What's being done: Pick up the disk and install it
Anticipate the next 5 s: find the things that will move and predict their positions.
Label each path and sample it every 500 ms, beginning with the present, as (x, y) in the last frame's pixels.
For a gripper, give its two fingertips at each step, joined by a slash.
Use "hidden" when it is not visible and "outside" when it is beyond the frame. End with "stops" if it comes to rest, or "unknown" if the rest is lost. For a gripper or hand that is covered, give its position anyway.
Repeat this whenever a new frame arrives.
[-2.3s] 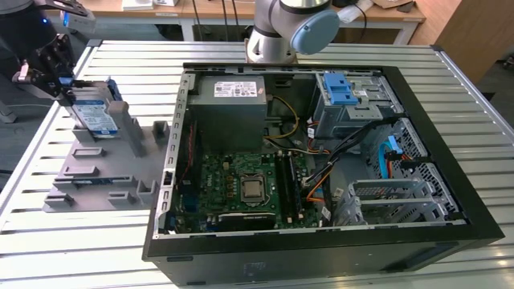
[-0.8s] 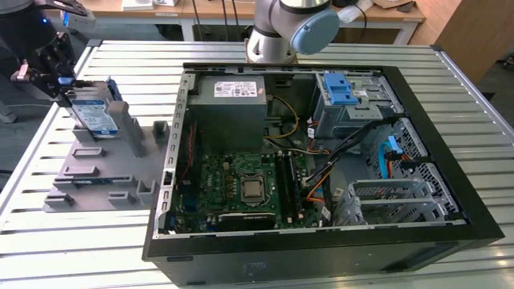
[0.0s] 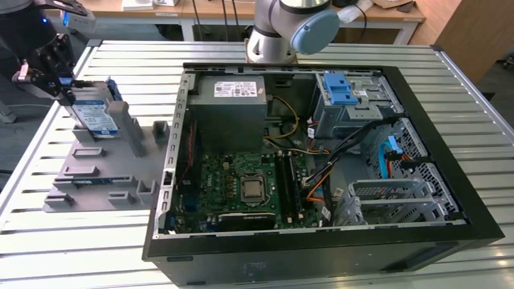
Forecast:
hard disk in blue caddy: (95, 108) (95, 108) (95, 108) (95, 108) (94, 108) (93, 107) (93, 106) (92, 104) (91, 103) stops
gripper: (75, 93)/(68, 105) (75, 93)/(68, 105) (74, 94)/(69, 104) (74, 94)/(69, 104) (74, 94)/(68, 103) (73, 93)/(68, 102) (72, 91)/(67, 101) (71, 90)/(66, 99) (70, 88)/(64, 97) (69, 86)/(63, 96) (68, 84)/(62, 94)

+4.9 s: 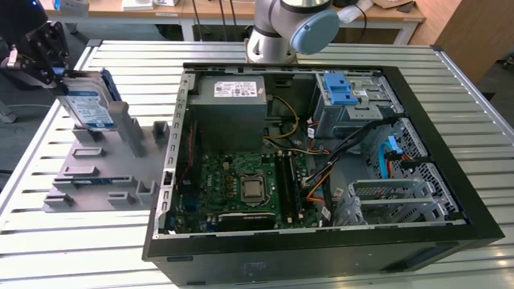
hard disk in blue caddy: (89, 100) (89, 98) (87, 96) (86, 94) (85, 93) (85, 92) (84, 91) (84, 90) stops
gripper: (68, 85)/(62, 94) (67, 83)/(61, 92) (66, 81)/(59, 90) (64, 79)/(58, 88) (62, 76)/(56, 86) (61, 74)/(54, 83) (60, 73)/(54, 82) (60, 73)/(53, 82) (60, 73)/(53, 82) stops

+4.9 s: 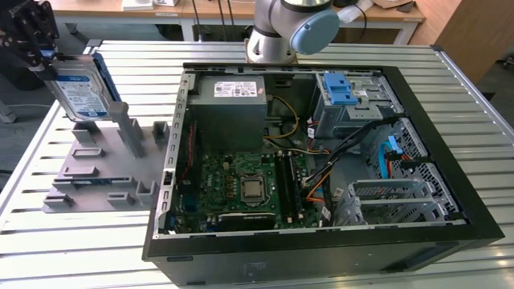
hard disk in blue caddy: (83, 87) (81, 85) (80, 83) (79, 80) (78, 78) (76, 76) (75, 74) (74, 72) (73, 70) (72, 68) (71, 66)
gripper: (58, 70)/(51, 79) (57, 67)/(50, 77) (55, 65)/(48, 74) (54, 63)/(47, 72) (52, 60)/(45, 69) (51, 57)/(43, 67) (49, 55)/(41, 64) (47, 52)/(40, 62) (47, 51)/(39, 60) (46, 50)/(38, 59) (44, 47)/(36, 56)

